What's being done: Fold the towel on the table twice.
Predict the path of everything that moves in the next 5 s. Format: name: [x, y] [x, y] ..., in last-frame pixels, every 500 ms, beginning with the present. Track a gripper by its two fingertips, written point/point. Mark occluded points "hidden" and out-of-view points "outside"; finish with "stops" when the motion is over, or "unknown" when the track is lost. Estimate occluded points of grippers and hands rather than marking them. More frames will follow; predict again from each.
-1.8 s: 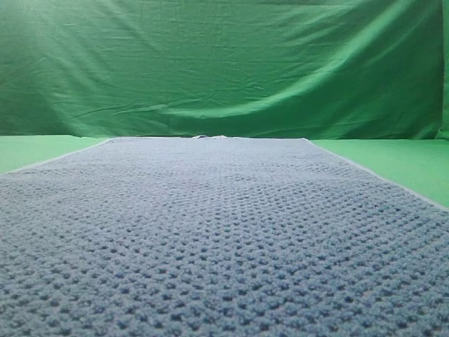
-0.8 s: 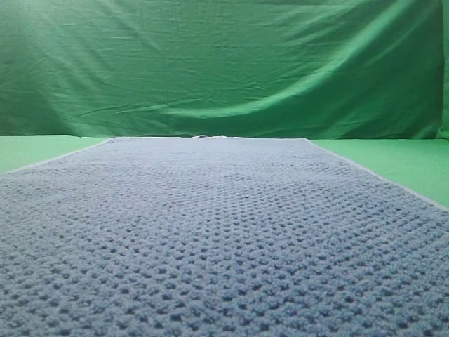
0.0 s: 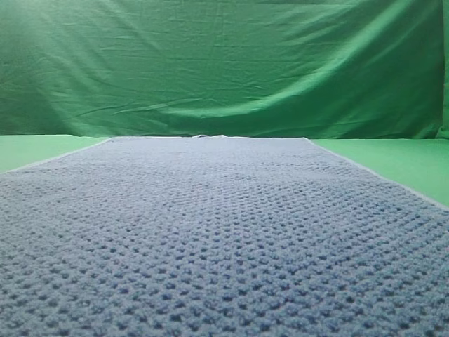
left gripper: outside outside outside outside [0, 56]/[4, 53] [22, 100]/[35, 97] [8, 134]/[67, 130] [1, 159]/[68, 159] [7, 168]/[62, 168] [34, 154]/[68, 154] [69, 135]/[77, 136]
right gripper: outside outside outside outside [400, 57]/[412, 58] [352, 116]/[365, 116] [312, 146]/[369, 147] [303, 162]/[370, 163] [306, 166]/[366, 167] [313, 154]/[349, 153] [320, 137]/[328, 136]

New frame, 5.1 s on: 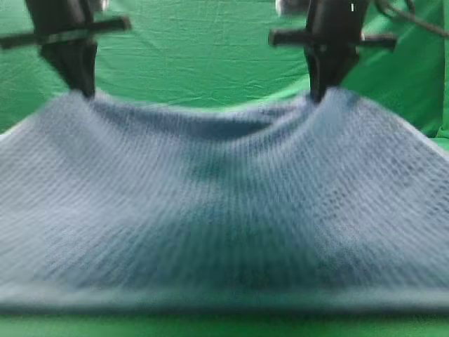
blue knitted towel: [223, 206] [193, 75] [199, 73] [194, 73] [206, 79] [217, 84] [223, 101] [223, 131] [222, 159] [220, 165] [220, 167]
left gripper: [81, 95]/[90, 96] outside outside outside outside outside outside outside [47, 121]/[58, 119] [35, 127]/[72, 121] outside
right gripper: [316, 101]/[325, 100] outside outside outside outside outside outside outside [346, 120]/[356, 118] [332, 136]/[364, 133] [358, 60]/[392, 56]

